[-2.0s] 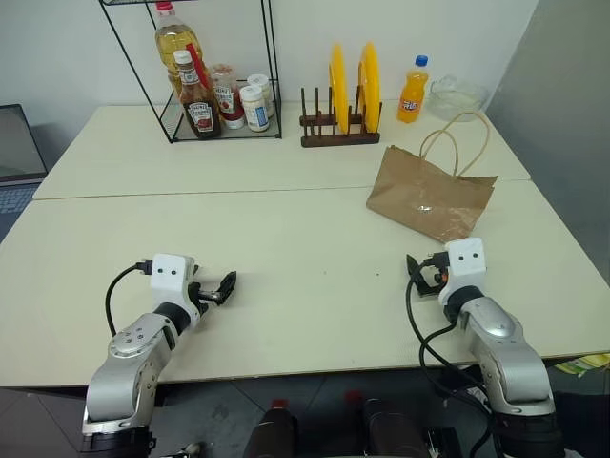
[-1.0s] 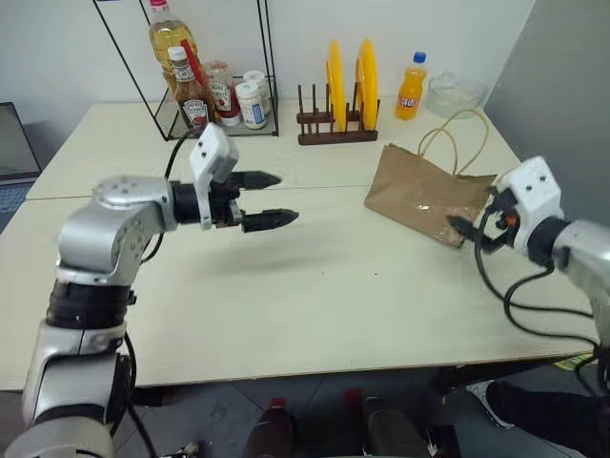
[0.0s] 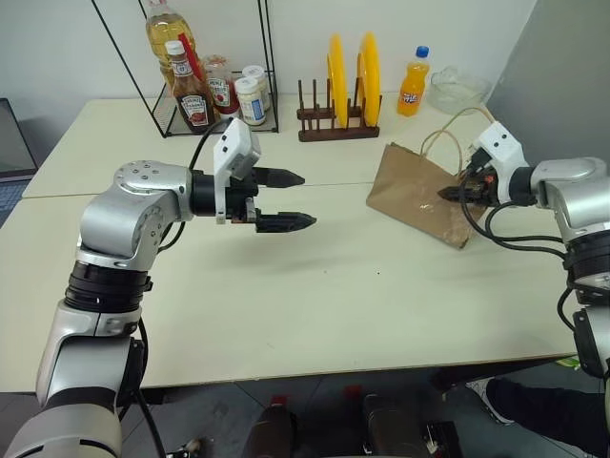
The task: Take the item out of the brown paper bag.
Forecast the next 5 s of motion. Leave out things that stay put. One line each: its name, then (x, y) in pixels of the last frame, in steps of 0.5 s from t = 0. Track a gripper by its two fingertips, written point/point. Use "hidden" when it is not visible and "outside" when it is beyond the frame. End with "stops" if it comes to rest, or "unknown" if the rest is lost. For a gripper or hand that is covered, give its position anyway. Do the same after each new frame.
brown paper bag: (431, 192) (417, 184) (355, 178) (296, 186) (294, 194) (302, 195) (305, 195) (295, 206) (290, 247) stops
left gripper: (317, 220)/(306, 181) (315, 222)/(303, 183) (290, 230)/(269, 196) (256, 240)/(223, 211) (252, 247)/(213, 220) (214, 205)/(176, 179) (231, 119)/(197, 109) (271, 190)/(257, 156) (260, 266)/(266, 227) (268, 300)/(285, 258) (285, 306)/(303, 270)
right gripper: (437, 193)/(467, 169) (430, 182)/(439, 176) (373, 175)/(380, 170) (316, 182)/(323, 172) (312, 195)/(319, 172) (360, 212)/(373, 178) (350, 231)/(379, 199) (365, 222)/(400, 196) (380, 223)/(413, 197) (377, 253)/(400, 220) (374, 286)/(388, 249)

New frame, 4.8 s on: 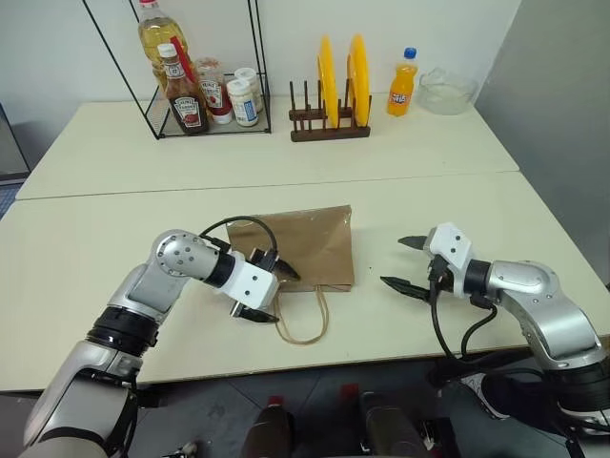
brown paper bag: (292, 252) (292, 248) (293, 244) (291, 236) (292, 235) (294, 232) (299, 231) (303, 230) (308, 230) (310, 228) (312, 227)
left gripper: (279, 320)/(301, 279) (297, 278)/(308, 254) (314, 236)/(315, 229) (314, 216)/(313, 212) (315, 213)/(314, 209) (315, 184)/(315, 180) (311, 171)/(310, 167) (307, 162)/(306, 158) (303, 154)/(302, 151) (306, 151)/(304, 147) (307, 148)/(305, 144)
right gripper: (380, 278)/(397, 240) (363, 303)/(370, 266) (345, 328)/(343, 292) (313, 320)/(309, 288) (301, 305)/(298, 295) (296, 302)/(296, 298) (298, 301)/(298, 297) (300, 299)/(302, 296) (302, 298)/(304, 295) (307, 295)/(308, 292) (311, 293)/(312, 290)

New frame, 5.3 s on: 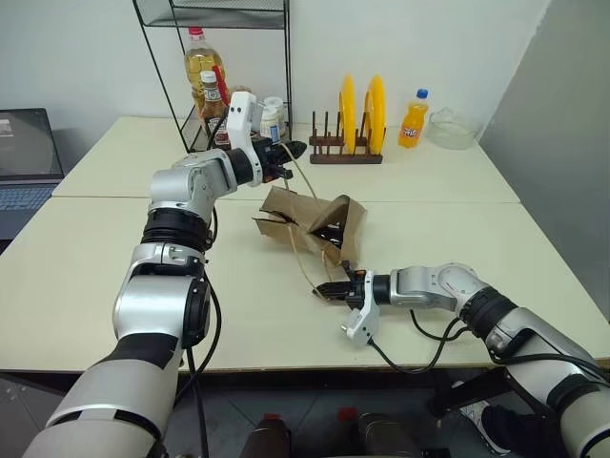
brown paper bag: (314, 226) (315, 225) (317, 225) (317, 224) (318, 224) (311, 220) (298, 217) (291, 223) (292, 218) (288, 211) (284, 204)
cola bottle with red cap: (312, 229) (313, 229) (315, 228) (315, 227) (317, 227) (315, 227) (310, 230) (306, 234) (306, 226) (300, 220) (292, 214)
left gripper: (307, 147)/(305, 143) (308, 146)/(306, 143) (308, 146)/(306, 142) (308, 145)/(306, 141) (310, 144)/(308, 140) (306, 117)/(304, 113) (300, 85)/(297, 81) (306, 106)/(304, 102) (307, 125)/(305, 121) (307, 122)/(306, 118) (309, 119)/(307, 115)
right gripper: (313, 293)/(315, 289) (315, 293)/(317, 289) (318, 294)/(319, 290) (320, 295)/(321, 291) (321, 296)/(322, 293) (325, 300)/(326, 296) (331, 303)/(332, 299) (338, 308)/(336, 299) (372, 344)/(355, 300) (366, 290)/(359, 267) (350, 235)/(351, 230)

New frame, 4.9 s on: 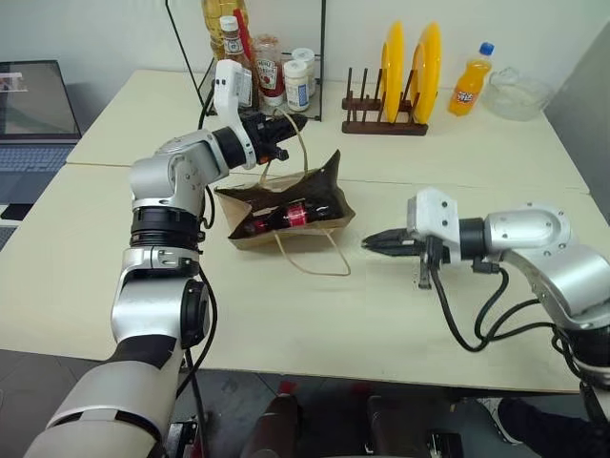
brown paper bag: (286, 205) (279, 202) (276, 201) (274, 204) (275, 218) (273, 214) (270, 218) (266, 221) (265, 219) (268, 218) (284, 211)
cola bottle with red cap: (295, 215) (286, 211) (283, 211) (280, 211) (285, 216) (281, 215) (282, 219) (277, 219) (277, 217) (282, 219) (307, 219)
left gripper: (308, 119)/(306, 115) (311, 116)/(310, 113) (313, 113)/(311, 109) (315, 113)/(313, 109) (315, 113)/(314, 109) (320, 113)/(318, 109) (306, 113)/(304, 109) (295, 113)/(294, 109) stops
right gripper: (361, 246)/(362, 240) (301, 207)/(301, 202) (259, 202)/(260, 195) (256, 210)/(260, 201) (268, 224)/(286, 198) (265, 221)/(289, 198) (269, 229)/(293, 198) (274, 232)/(295, 198) (281, 228)/(290, 198) (290, 230)/(294, 201) (312, 234)/(311, 200)

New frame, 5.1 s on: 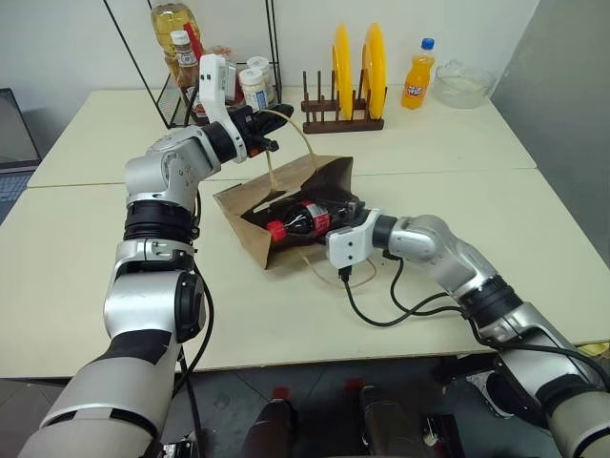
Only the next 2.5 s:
brown paper bag: (288, 209) (294, 199) (294, 199) (295, 196) (282, 184) (279, 181)
cola bottle with red cap: (313, 219) (405, 163) (444, 225) (440, 230) stops
left gripper: (294, 110)/(292, 106) (293, 112)/(291, 107) (301, 109)/(299, 105) (294, 107)/(291, 102) (260, 122)/(238, 113) (228, 224)/(192, 213)
right gripper: (316, 235)/(315, 199) (387, 181)/(411, 138) (437, 238)/(453, 211) (416, 224)/(429, 188) (392, 241)/(420, 210) (389, 273)/(426, 254)

